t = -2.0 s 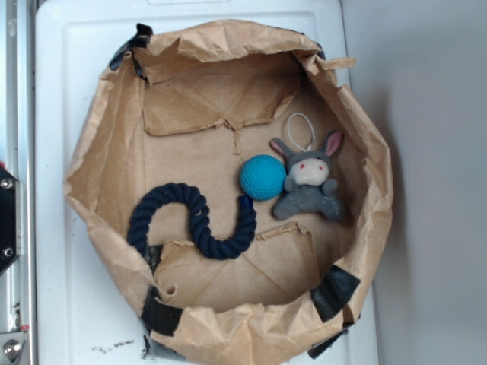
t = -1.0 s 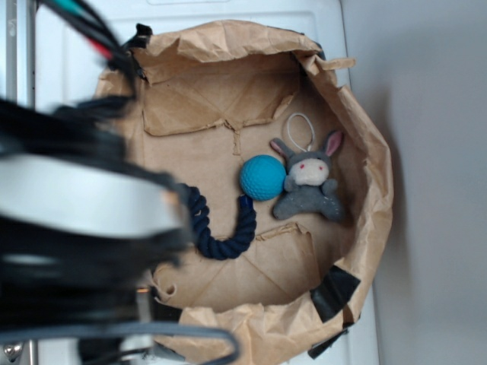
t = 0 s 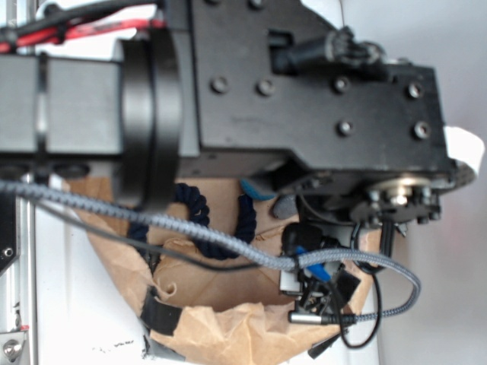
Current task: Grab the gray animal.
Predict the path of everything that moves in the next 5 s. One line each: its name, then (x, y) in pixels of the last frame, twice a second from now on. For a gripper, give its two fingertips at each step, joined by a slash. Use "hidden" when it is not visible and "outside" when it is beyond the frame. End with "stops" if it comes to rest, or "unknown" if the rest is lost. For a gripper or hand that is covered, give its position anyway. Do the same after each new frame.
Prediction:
blue ball: (263, 177) (263, 177) hidden hidden hidden hidden hidden (186, 161) (179, 158) hidden hidden
black robot gripper: (282, 171)/(354, 171) (268, 170)/(340, 171) (199, 166)/(270, 173) (240, 199)/(304, 206) (282, 205)/(341, 210) (278, 212)/(329, 216) (293, 202)/(348, 204) (301, 162)/(362, 166) (298, 144)/(361, 152) (290, 163)/(352, 169) (288, 179)/(342, 182)

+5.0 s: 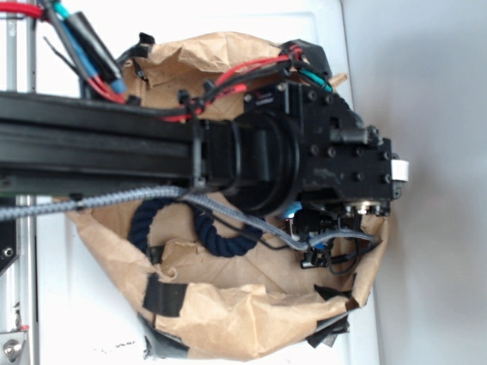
gray plush donkey: (310, 184) (313, 185) (308, 188) (306, 189) (306, 189) (306, 189) (306, 189) (309, 190) (312, 191) (310, 195) (303, 202)
black robot gripper: (288, 179)/(342, 182) (299, 176)/(337, 180) (273, 149)/(327, 159) (264, 141)/(326, 153) (267, 146)/(330, 158) (270, 151)/(334, 162) (278, 166)/(339, 175) (290, 170)/(339, 177) (302, 173)/(339, 179) (302, 179)/(334, 184) (295, 186)/(326, 192)

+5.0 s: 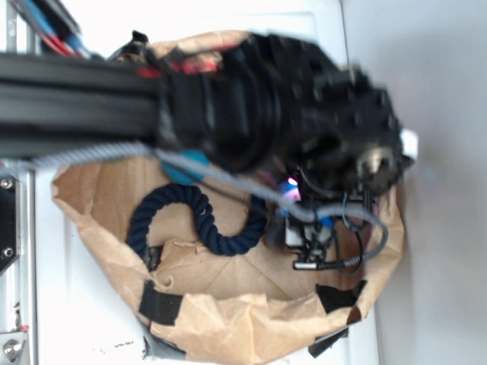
gray plush donkey: (303, 202) (297, 191) (297, 191) (297, 191) (297, 191) (297, 191) (297, 191) (297, 190) stops
black robot gripper: (295, 186)/(326, 192) (279, 162)/(336, 170) (274, 151)/(341, 163) (290, 161)/(354, 173) (285, 166)/(346, 176) (281, 167)/(341, 178) (260, 166)/(321, 179) (268, 158)/(329, 172) (274, 166)/(329, 178) (282, 169)/(321, 178) (289, 172)/(314, 177)

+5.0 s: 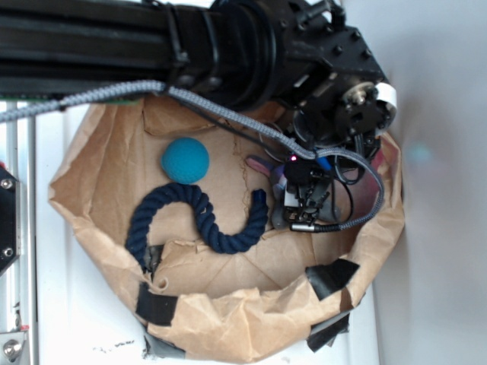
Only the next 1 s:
gray plush donkey: (300, 188) (267, 169) (261, 144)
black robot gripper: (289, 172)/(314, 177) (258, 148)/(283, 155) (251, 121)/(277, 128)

